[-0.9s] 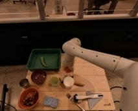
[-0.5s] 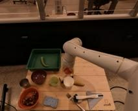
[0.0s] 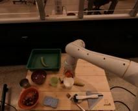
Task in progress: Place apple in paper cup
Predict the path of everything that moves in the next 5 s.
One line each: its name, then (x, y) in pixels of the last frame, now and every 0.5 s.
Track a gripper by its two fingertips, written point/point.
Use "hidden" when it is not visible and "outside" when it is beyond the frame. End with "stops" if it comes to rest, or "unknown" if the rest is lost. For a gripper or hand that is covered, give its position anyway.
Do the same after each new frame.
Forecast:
red apple: (69, 74) (69, 76) (69, 76) (69, 77) (69, 81) stops
robot's right gripper: (66, 76)/(65, 76) (66, 78)/(65, 77) (68, 79)/(64, 78) (73, 81)/(60, 77) (75, 81)/(59, 77) (75, 81)/(59, 77) (75, 80)/(59, 76) stops

